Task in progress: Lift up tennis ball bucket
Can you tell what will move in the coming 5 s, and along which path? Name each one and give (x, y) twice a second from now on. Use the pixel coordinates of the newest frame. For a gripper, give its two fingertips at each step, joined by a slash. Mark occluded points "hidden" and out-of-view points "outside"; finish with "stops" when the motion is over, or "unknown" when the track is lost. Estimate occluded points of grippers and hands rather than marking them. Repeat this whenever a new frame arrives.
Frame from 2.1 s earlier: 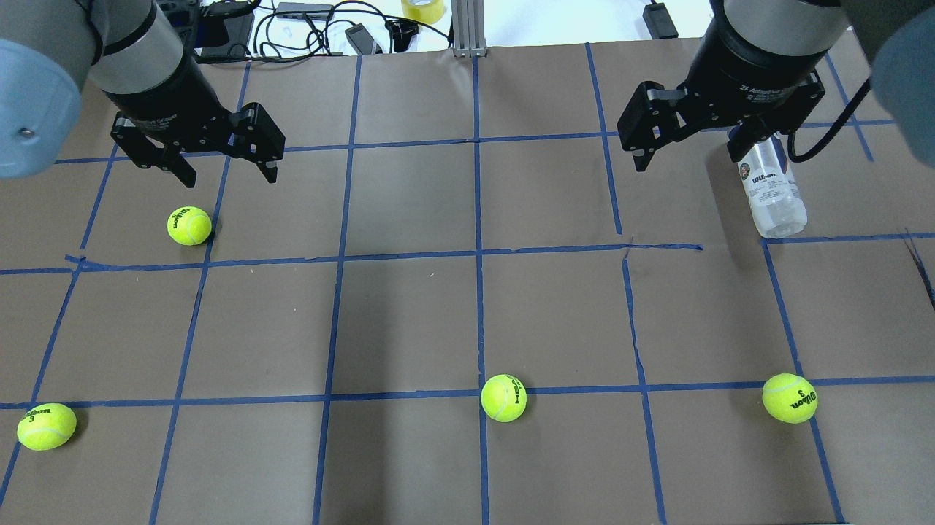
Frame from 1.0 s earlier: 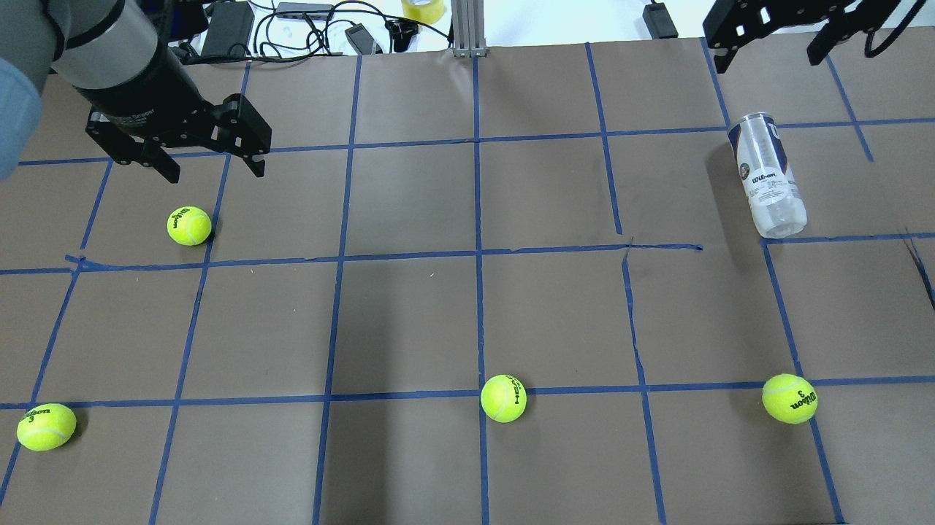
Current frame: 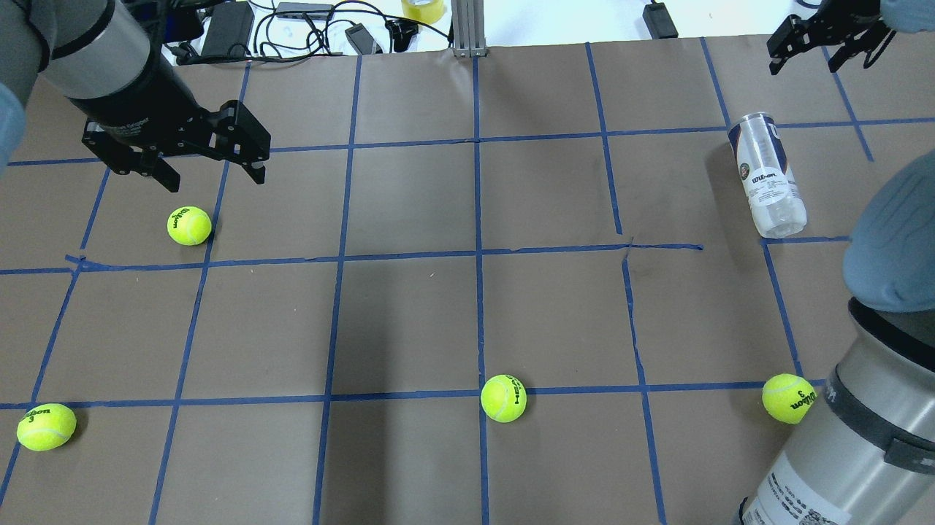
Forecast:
clear Wilson tennis ball can: (767, 175) (767, 175) (767, 175) (767, 175) (767, 166) (732, 156) (641, 169) (562, 188) (495, 193) (464, 196) (462, 216)
robot's left gripper: (181, 185)/(259, 177) (180, 187)/(258, 179) (179, 189)/(257, 181) (177, 193)/(256, 184) (176, 195)/(255, 187) (175, 195)/(254, 187) (164, 190)/(243, 181) (124, 183)/(205, 170) (109, 182)/(191, 168) stops
robot's right gripper: (777, 67)/(833, 64) (749, 100)/(798, 99) (728, 124)/(774, 124) (725, 136)/(768, 136) (729, 118)/(769, 118) (646, 115)/(686, 104) (554, 151)/(589, 131) (492, 172)/(518, 142) (431, 207)/(441, 169) (413, 229)/(408, 190) (411, 241)/(412, 198)

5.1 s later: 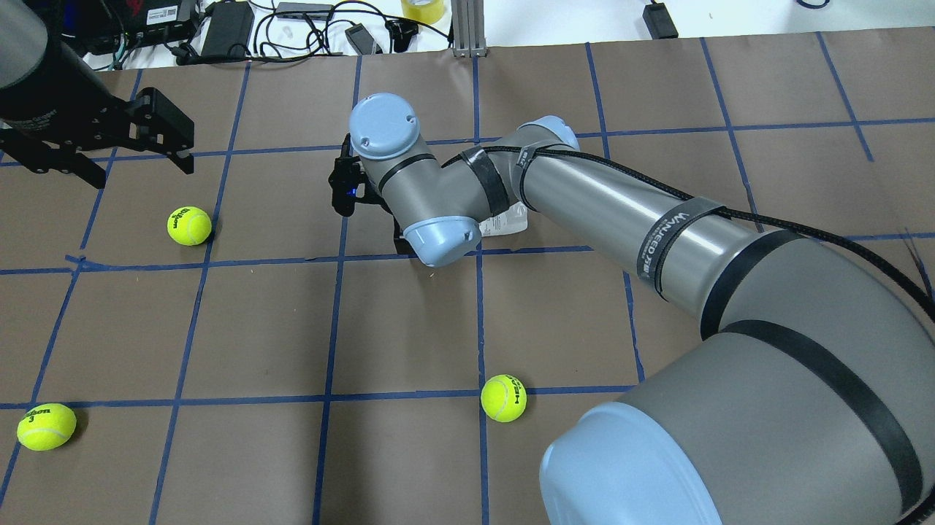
clear Wilson tennis ball can: (462, 220) (462, 222) (462, 222) (462, 222) (462, 222) (462, 222) (462, 222) (462, 222) (449, 208) (401, 162) (357, 121)
robot's left gripper: (106, 181)/(188, 167) (108, 180)/(189, 165) (121, 178)/(196, 161) (213, 154)/(268, 128) (289, 147)/(329, 113) (354, 173)/(387, 141) (388, 202)/(418, 170) (408, 221)/(435, 190) (420, 204)/(429, 194) (394, 117)/(396, 115) (354, 81)/(358, 79)
robot's right gripper: (411, 242)/(413, 197) (414, 223)/(419, 174) (466, 172)/(483, 117) (576, 159)/(607, 100) (598, 156)/(642, 102) (610, 143)/(677, 103) (620, 131)/(707, 119) (643, 123)/(734, 124) (647, 126)/(740, 133) (648, 128)/(741, 137) (648, 133)/(738, 127)

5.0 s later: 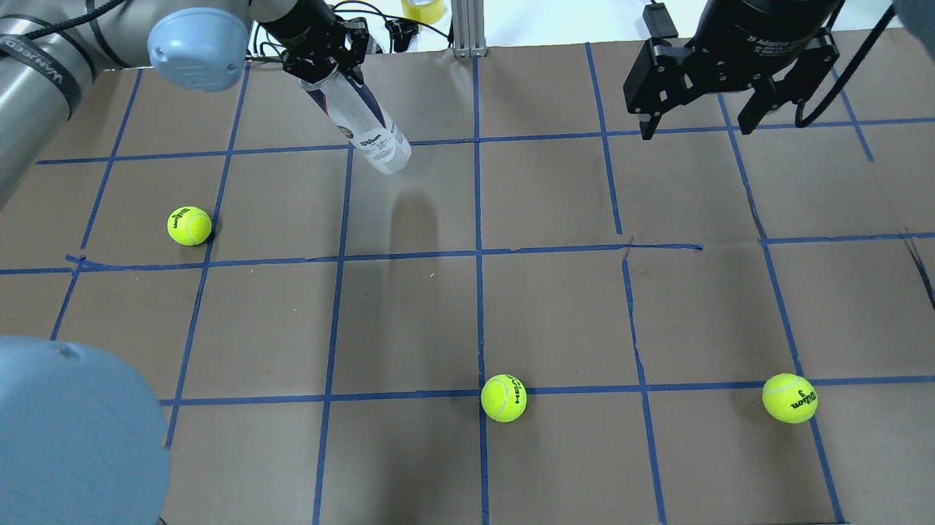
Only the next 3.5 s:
clear Wilson tennis ball can: (358, 120) (356, 134) (377, 155) stops
robot's left gripper: (356, 79)/(359, 77) (365, 101)/(369, 102) (387, 126)/(390, 127) (391, 130)/(398, 131) (364, 110)/(415, 121) (296, 72)/(362, 83) (198, 91)/(269, 96) (168, 137)/(241, 134)
robot's right gripper: (648, 132)/(738, 128) (665, 129)/(754, 123) (668, 139)/(754, 136) (663, 146)/(747, 143) (661, 149)/(743, 146) (651, 135)/(732, 135) (648, 114)/(730, 115) (679, 115)/(765, 111)

